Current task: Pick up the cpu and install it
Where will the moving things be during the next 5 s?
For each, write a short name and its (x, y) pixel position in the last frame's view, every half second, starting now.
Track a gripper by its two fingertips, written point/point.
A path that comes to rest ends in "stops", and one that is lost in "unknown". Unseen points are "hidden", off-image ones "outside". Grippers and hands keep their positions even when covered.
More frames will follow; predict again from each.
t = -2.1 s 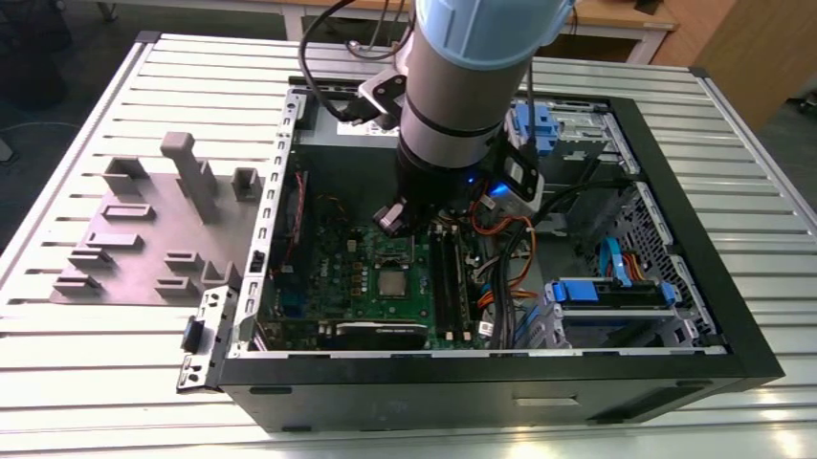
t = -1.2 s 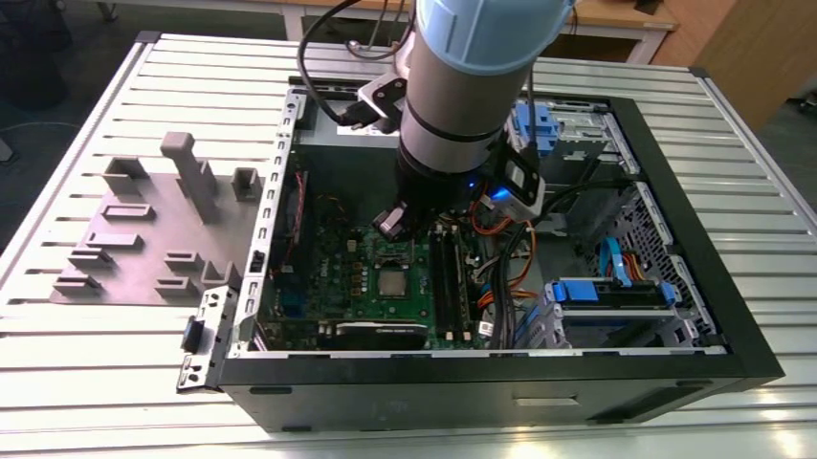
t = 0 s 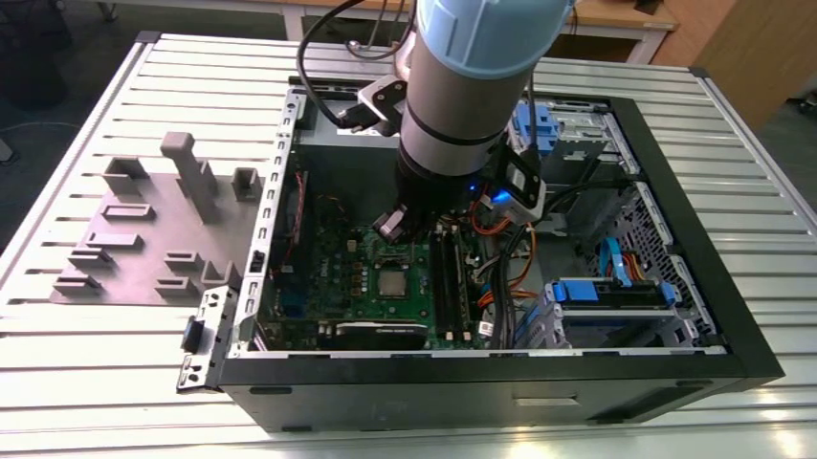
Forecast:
metal CPU socket load plate: (392, 251) (392, 251) (392, 252) (392, 254) (392, 262) (392, 270) (392, 278) stops
gripper: (422, 239)/(422, 239) (422, 239)/(422, 239) (422, 238)/(421, 239) (420, 239)/(420, 239) (420, 239)/(419, 239) (419, 239)/(419, 239) (419, 239)/(419, 239) (419, 239)/(419, 239) (411, 239)/(410, 239) (404, 242)/(404, 242) (403, 253)/(403, 253)

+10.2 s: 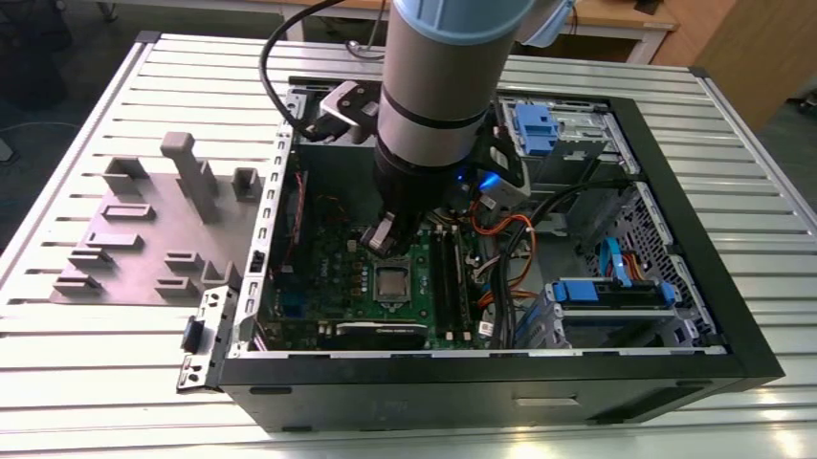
gripper: (404, 252)/(403, 252) (403, 252)/(403, 253) (403, 253)/(403, 253) (403, 253)/(403, 253) (404, 252)/(404, 253) (416, 248)/(415, 249) (422, 241)/(421, 241) (425, 233)/(425, 233) (429, 227)/(429, 227) (432, 221)/(431, 221) (432, 219)/(431, 219)

